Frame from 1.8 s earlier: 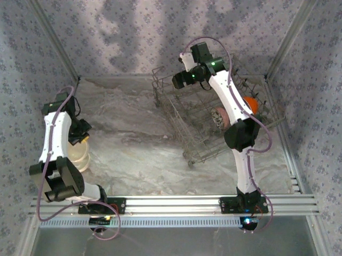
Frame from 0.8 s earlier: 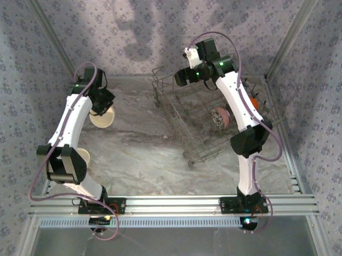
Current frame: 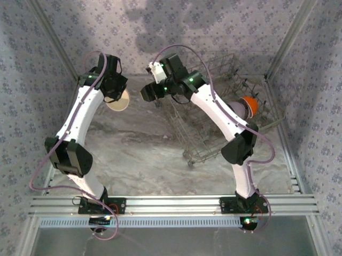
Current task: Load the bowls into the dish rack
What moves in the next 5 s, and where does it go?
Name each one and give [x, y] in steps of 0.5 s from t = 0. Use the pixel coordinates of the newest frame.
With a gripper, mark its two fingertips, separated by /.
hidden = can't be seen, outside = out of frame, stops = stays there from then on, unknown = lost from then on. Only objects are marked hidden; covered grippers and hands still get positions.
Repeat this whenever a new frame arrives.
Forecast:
cream bowl: [117, 99] [120, 93] [122, 92] [123, 91] [124, 91] [128, 87] [136, 81] [151, 71] [201, 50] hidden hidden
robot's left gripper: [122, 88]/[122, 88] [123, 81]/[123, 81] [126, 80]/[126, 79] [127, 79]/[127, 79] [128, 79]/[128, 79] [127, 82]/[130, 73] [127, 71]/[132, 55] [119, 60]/[123, 44] [113, 63]/[119, 49] [120, 74]/[128, 63] [124, 82]/[133, 73]
robot's right gripper: [143, 94]/[154, 89] [135, 99]/[146, 93] [130, 93]/[141, 89] [131, 92]/[138, 90] [135, 89]/[137, 88] [140, 84]/[141, 84] [146, 78]/[147, 78] [163, 67]/[164, 67] [218, 46]/[219, 46] [248, 55]/[249, 55] [245, 65]/[246, 65]

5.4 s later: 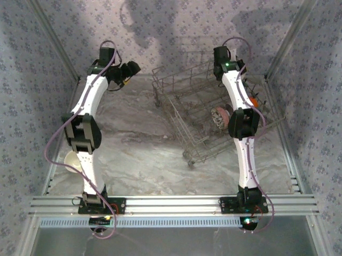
cream bowl: [237, 74] [236, 74] [234, 75] [233, 76] [232, 77] [231, 78] [229, 79] [228, 81] [227, 82] [227, 82] hidden
robot's left gripper: [129, 80]/[139, 71] [135, 82]/[144, 74] [135, 83]/[145, 75] [135, 84]/[145, 75] [136, 87]/[145, 79] [136, 89]/[145, 81] stops
robot's right gripper: [244, 69]/[245, 68] [244, 69]/[245, 68] [242, 69]/[242, 68] [240, 70]/[241, 69] [237, 71]/[237, 71] [235, 72]/[236, 72] [234, 73]/[236, 72] [230, 74]/[234, 70] [226, 78]/[234, 71] [221, 80]/[234, 70] [215, 77]/[230, 66]

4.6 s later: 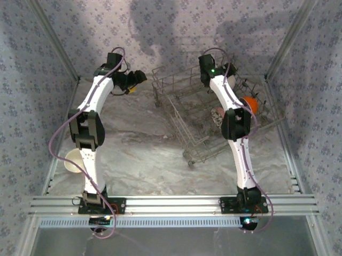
cream bowl: [77, 161] [77, 161] hidden [77, 161] [77, 161] [77, 161] [77, 161] [81, 161] [89, 145] [101, 120] [115, 97]
robot's left gripper: [136, 89]/[145, 81] [136, 89]/[146, 82] [126, 92]/[138, 84] [89, 132]/[98, 118] [76, 156]/[85, 143] [80, 160]/[89, 148] [85, 160]/[89, 155] [89, 158]/[90, 157] [98, 143]/[99, 142] [110, 93]/[111, 91] [125, 65]/[125, 64]
robot's right gripper: [220, 80]/[233, 70] [214, 73]/[229, 63] [209, 68]/[228, 59] [197, 75]/[213, 68] [195, 82]/[211, 76] [204, 78]/[221, 73] [209, 77]/[226, 72] [219, 74]/[238, 72] [220, 67]/[239, 65] [198, 73]/[215, 68] [161, 78]/[173, 71]

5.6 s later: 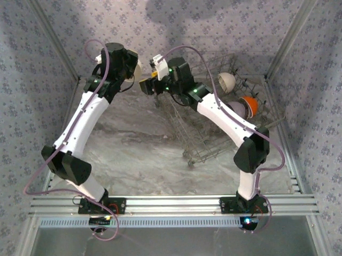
cream bowl: [131, 70] [135, 69] [137, 68] [139, 68] [147, 67] [168, 54] [212, 45] hidden hidden [221, 79] [219, 80]
robot's left gripper: [133, 56]/[134, 55] [136, 56]/[136, 55] [136, 57]/[137, 55] [137, 58]/[137, 56] [141, 62]/[143, 50] [137, 60]/[140, 47] [117, 71]/[123, 60] [130, 83]/[138, 74] [132, 84]/[140, 77] [132, 86]/[141, 78] [132, 89]/[142, 82]
robot's right gripper: [141, 82]/[152, 76] [141, 75]/[151, 72] [142, 71]/[146, 70] [144, 69]/[146, 69] [151, 67]/[152, 67] [174, 55]/[176, 55] [225, 43]/[226, 43] [227, 67]/[228, 67] [229, 69]/[230, 69] [227, 72]/[228, 72] [225, 73]/[225, 73]

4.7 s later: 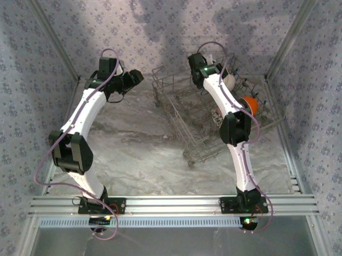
cream bowl: [221, 79] [218, 81] [217, 82] [215, 83] [215, 83] stops
robot's left gripper: [132, 86]/[141, 78] [132, 91]/[142, 84] [133, 90]/[142, 84] [134, 91]/[144, 84] [134, 92]/[144, 86] [133, 90]/[145, 84] [134, 83]/[147, 76] [139, 86]/[151, 80] [144, 91]/[155, 86] [145, 93]/[155, 88] [139, 97]/[150, 91]
robot's right gripper: [226, 73]/[227, 72] [224, 74]/[225, 74] [223, 75]/[224, 74] [220, 75]/[221, 75] [219, 75]/[219, 75] [220, 75]/[220, 74] [220, 76]/[221, 75] stops

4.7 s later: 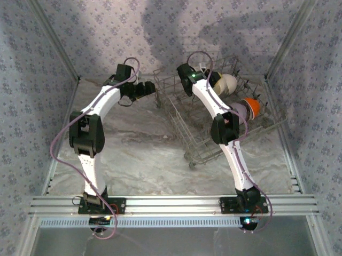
cream bowl: [216, 85] [216, 86] [216, 86] [217, 85] [221, 84] [220, 86] [219, 88] [218, 90] [217, 92] stops
robot's left gripper: [143, 96]/[154, 91] [137, 96]/[149, 90] [137, 91]/[149, 85] [142, 93]/[153, 88] [148, 98]/[159, 93] [148, 98]/[159, 93] [148, 98]/[159, 93] [148, 98]/[159, 93] [148, 98]/[159, 93] [149, 101]/[159, 96] [149, 101]/[159, 96]
robot's right gripper: [221, 77]/[222, 77] [220, 78]/[221, 77] [220, 79]/[221, 78] [222, 77]/[222, 77] [225, 76]/[226, 75] [222, 78]/[223, 77] [222, 81]/[223, 80] [218, 85]/[220, 83] [217, 89]/[220, 84] [214, 96]/[221, 88] [214, 96]/[226, 87]

